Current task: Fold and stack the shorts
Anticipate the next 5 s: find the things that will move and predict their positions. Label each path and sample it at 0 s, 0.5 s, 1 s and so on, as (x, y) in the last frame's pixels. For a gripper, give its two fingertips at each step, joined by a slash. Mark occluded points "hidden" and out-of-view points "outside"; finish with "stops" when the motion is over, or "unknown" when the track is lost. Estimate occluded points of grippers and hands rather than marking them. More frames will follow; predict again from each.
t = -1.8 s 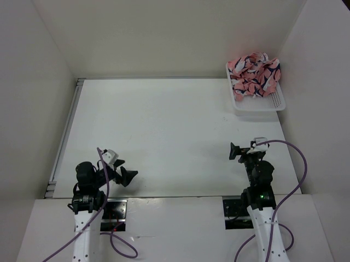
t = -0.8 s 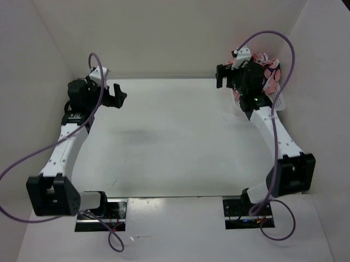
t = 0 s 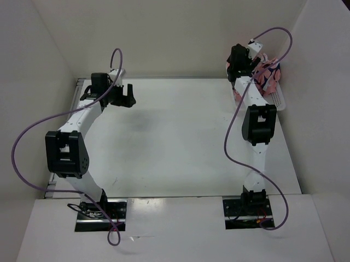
pink shark-print shorts: (255, 75) (255, 76) (255, 76) (255, 76) (255, 70) (249, 60) (196, 113) (173, 140) (172, 140) (166, 131) (159, 122)
robot's left gripper: (121, 99)/(135, 101) (123, 98)/(137, 101) (122, 101)/(137, 104) (122, 99)/(137, 102) (121, 95)/(136, 99) (121, 85)/(137, 93) (111, 99)/(128, 106) (110, 109)/(127, 114) (128, 126)/(142, 131) (130, 135)/(142, 139) (132, 148)/(133, 148)
robot's right gripper: (238, 57)/(250, 66) (247, 65)/(247, 65) (245, 54)/(260, 63) (245, 70)/(246, 71) (252, 51)/(252, 51) outside (171, 57)/(179, 48) (167, 119)/(178, 106) (203, 143)/(215, 138) (207, 142)/(207, 142) (190, 90)/(193, 89)

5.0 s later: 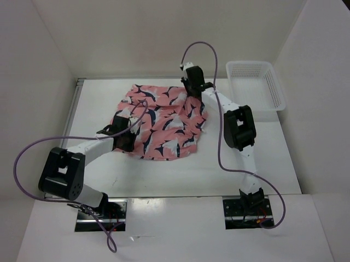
pink shark-print shorts: (159, 122) (153, 124) (153, 124) (153, 124) (153, 124) (153, 124) (151, 121) (156, 123) (162, 125) (153, 92) (157, 97)
robot's left gripper: (132, 148)/(133, 148) (127, 139)/(139, 144) (97, 144)/(111, 144) (88, 144)/(103, 142) (95, 155)/(106, 153) (100, 155)/(110, 153) (111, 154)/(111, 154) (108, 135)/(108, 135) (107, 147)/(107, 147) (79, 57)/(79, 57) (101, 132)/(101, 132)
robot's right gripper: (190, 90)/(193, 89) (191, 102)/(204, 96) (193, 139)/(202, 133) (191, 145)/(200, 142) (192, 144)/(197, 142) (193, 143)/(196, 142) (195, 140)/(195, 140) (206, 129)/(206, 129) (217, 150)/(217, 150) (217, 50)/(217, 50) (213, 126)/(213, 126)

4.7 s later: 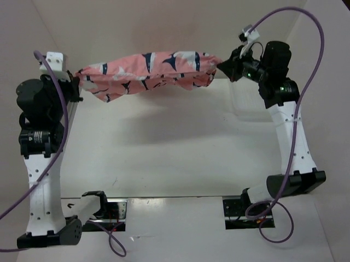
pink shark-print shorts: (148, 73) (165, 117) (169, 137) (168, 143) stops
robot's left gripper: (79, 77)/(79, 77) (108, 160)/(108, 160) (104, 170)/(113, 171) (98, 157)/(114, 158) (109, 140)/(123, 141) (116, 142)/(127, 143) (123, 142)/(123, 142) (117, 135)/(117, 135) (110, 115)/(123, 116) (126, 113)/(139, 116) (125, 113)/(137, 115)
robot's right gripper: (217, 66)/(217, 66) (221, 155)/(221, 155) (223, 162)/(224, 159) (221, 148)/(223, 141) (194, 143)/(194, 142) (193, 155)/(193, 155) (196, 159)/(196, 159) (197, 159)/(197, 159) (179, 127)/(180, 124) (196, 115)/(199, 114) (200, 110)/(204, 108)

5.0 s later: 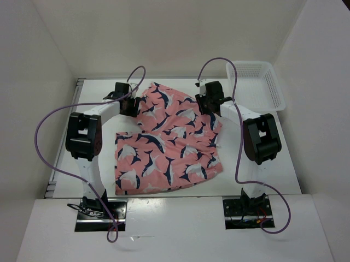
robot's left gripper: (125, 112)/(136, 115) (130, 113)/(137, 115) (125, 122)/(125, 122) (112, 99)/(128, 101) (132, 81)/(146, 83) (129, 76)/(142, 79) (128, 88)/(141, 90) (135, 96)/(139, 97) (140, 96)/(140, 96) (155, 71)/(155, 71) (159, 81)/(159, 81)
robot's right gripper: (200, 110)/(204, 108) (200, 112)/(205, 110) (201, 114)/(207, 110) (196, 112)/(204, 108) (196, 110)/(203, 106) (200, 112)/(207, 108) (201, 115)/(208, 111) (200, 120)/(206, 115) (203, 119)/(203, 119) (205, 118)/(205, 118) (208, 121)/(208, 121)

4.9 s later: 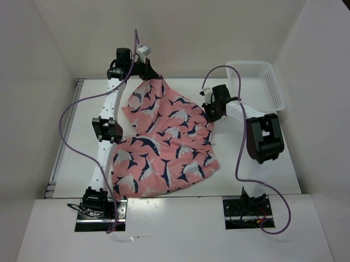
pink shark-print shorts: (162, 143) (162, 145) (163, 148) (163, 156) (162, 162) (162, 163) (162, 163) (159, 155) (156, 132) (154, 118) (154, 118)
robot's left gripper: (159, 76)/(159, 76) (157, 89)/(157, 89) (132, 110)/(132, 110) (115, 142)/(115, 142) (109, 160)/(109, 160) (111, 167)/(119, 171) (125, 147)/(132, 150) (132, 155)/(137, 157) (125, 114)/(133, 116) (105, 110)/(115, 111) (102, 122)/(111, 120)
robot's right gripper: (208, 121)/(208, 121) (207, 121)/(207, 121) (211, 114)/(211, 114) (208, 141)/(208, 141) (209, 158)/(209, 158) (213, 176)/(205, 158) (190, 144)/(190, 139) (183, 149)/(183, 149) (175, 113)/(177, 110) (182, 114)/(186, 107) (186, 135)/(190, 127)

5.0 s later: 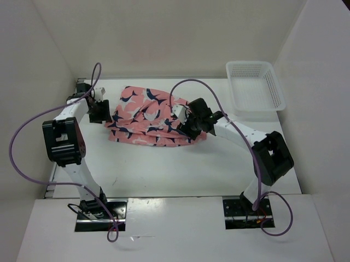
pink shark-print shorts: (154, 118) (154, 118) (155, 118) (154, 118) (153, 117) (153, 119) (156, 129) (154, 131) stops
robot's left gripper: (103, 123)/(111, 121) (109, 128)/(110, 128) (110, 126)/(110, 126) (109, 124)/(109, 124) (109, 123)/(109, 123) (107, 111)/(107, 111) (113, 145)/(113, 145) (111, 150)/(112, 150) (103, 135)/(113, 134) (108, 120)/(118, 119) (114, 119)/(121, 119)
robot's right gripper: (186, 136)/(191, 127) (188, 138)/(192, 128) (191, 136)/(193, 132) (191, 141)/(195, 131) (197, 136)/(198, 136) (197, 125)/(197, 124) (206, 139)/(206, 139) (210, 154)/(210, 151) (196, 135)/(199, 123) (176, 147)/(177, 137) (179, 150)/(179, 149)

